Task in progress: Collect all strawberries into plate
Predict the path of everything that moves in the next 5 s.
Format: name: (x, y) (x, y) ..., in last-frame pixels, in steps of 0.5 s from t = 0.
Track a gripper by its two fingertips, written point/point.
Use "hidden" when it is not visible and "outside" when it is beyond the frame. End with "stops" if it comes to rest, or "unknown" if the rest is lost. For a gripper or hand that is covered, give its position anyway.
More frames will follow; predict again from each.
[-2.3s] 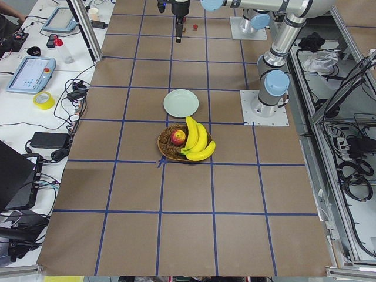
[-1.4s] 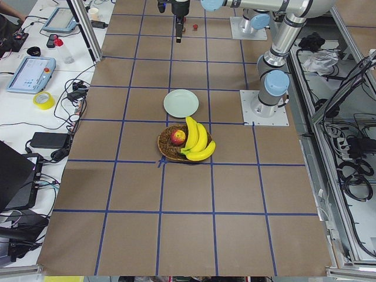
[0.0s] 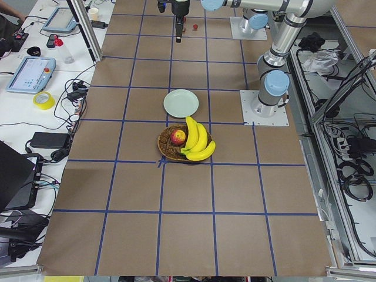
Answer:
small red strawberry: (183, 29) (183, 29) (183, 29) hidden hidden hidden (174, 59) (174, 61) stops
robot's left gripper: (179, 43)/(179, 32) (179, 43)/(179, 32) (179, 43)/(179, 32) (180, 42)/(180, 30) (182, 41)/(182, 29) (182, 40)/(183, 29) (182, 41)/(182, 29) (180, 41)/(181, 30) (176, 43)/(177, 31) (178, 45)/(175, 33) (173, 49)/(166, 37)
robot's right gripper: (180, 3)/outside (183, 20)/(184, 13) (186, 33)/(186, 26) (185, 33)/(185, 30) (182, 32)/(183, 30) (181, 42)/(181, 40) (175, 60)/(176, 58) (176, 66)/(177, 64) (178, 56)/(180, 48) (182, 35)/(183, 27) (190, 31)/(190, 23)

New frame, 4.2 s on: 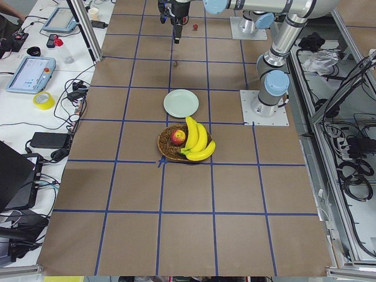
small red strawberry: (175, 63) (175, 63) (175, 63) (175, 63) (175, 63) (175, 63) (175, 64) (170, 69) (167, 78) (171, 91) (172, 102)
robot's left gripper: (176, 44)/(177, 32) (178, 47)/(173, 35) (172, 51)/(164, 41) (170, 60)/(161, 52) (177, 65)/(168, 58) (179, 67)/(171, 61) (177, 66)/(174, 64) (171, 68)/(169, 65) (169, 81)/(168, 77) (174, 98)/(175, 94) (175, 103)/(176, 96)
robot's right gripper: (178, 46)/(180, 37) (186, 32)/(186, 24) (194, 31)/(193, 24) (196, 32)/(196, 28) (194, 32)/(194, 30) (193, 39)/(193, 36) (192, 41)/(193, 38) (191, 42)/(192, 39) (186, 50)/(188, 47) (180, 62)/(182, 60) (180, 67)/(183, 65)

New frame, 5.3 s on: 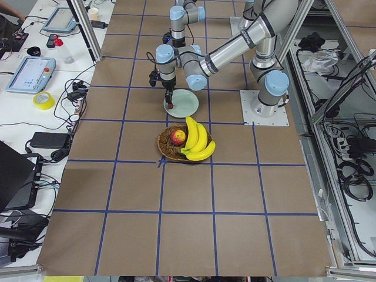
red strawberry: hidden hidden hidden (180, 65) (180, 65) (179, 63) (172, 70) (170, 80) (174, 94) (177, 103) (177, 103)
robot's left gripper: (169, 102)/(171, 90) (166, 85)/(169, 74) (167, 66)/(169, 56) (173, 66)/(175, 56) (178, 69)/(180, 61) (178, 67)/(178, 64) (170, 71)/(170, 67) (169, 90)/(170, 87) (176, 103)/(176, 99) (173, 105)/(173, 97) (165, 93)/(168, 81)
robot's right gripper: (179, 64)/(183, 58) (178, 40)/(181, 32) (182, 23)/(183, 16) (183, 22)/(183, 16) (184, 26)/(184, 20) (184, 25)/(184, 22) (181, 30)/(181, 27) (184, 48)/(185, 45) (183, 60)/(184, 57) (183, 67)/(185, 63) (179, 58)/(182, 51)

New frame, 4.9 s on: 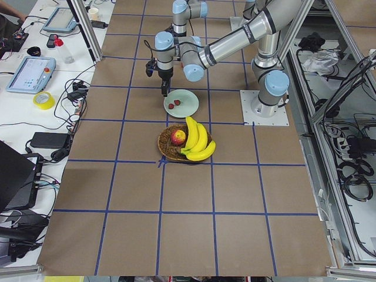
red strawberry: hidden hidden (183, 65) (183, 65) (183, 65) (182, 65) (178, 67) (177, 75) (179, 92) (183, 101) (186, 104)
robot's left gripper: (166, 97)/(168, 85) (168, 75)/(170, 64) (175, 64)/(175, 54) (180, 66)/(179, 56) (183, 70)/(182, 61) (183, 69)/(182, 64) (178, 67)/(178, 63) (172, 82)/(172, 78) (177, 96)/(178, 91) (176, 99)/(178, 89) (162, 85)/(166, 73)
robot's right gripper: (180, 62)/(183, 55) (178, 37)/(181, 30) (177, 14)/(180, 6) outside outside outside outside outside stops

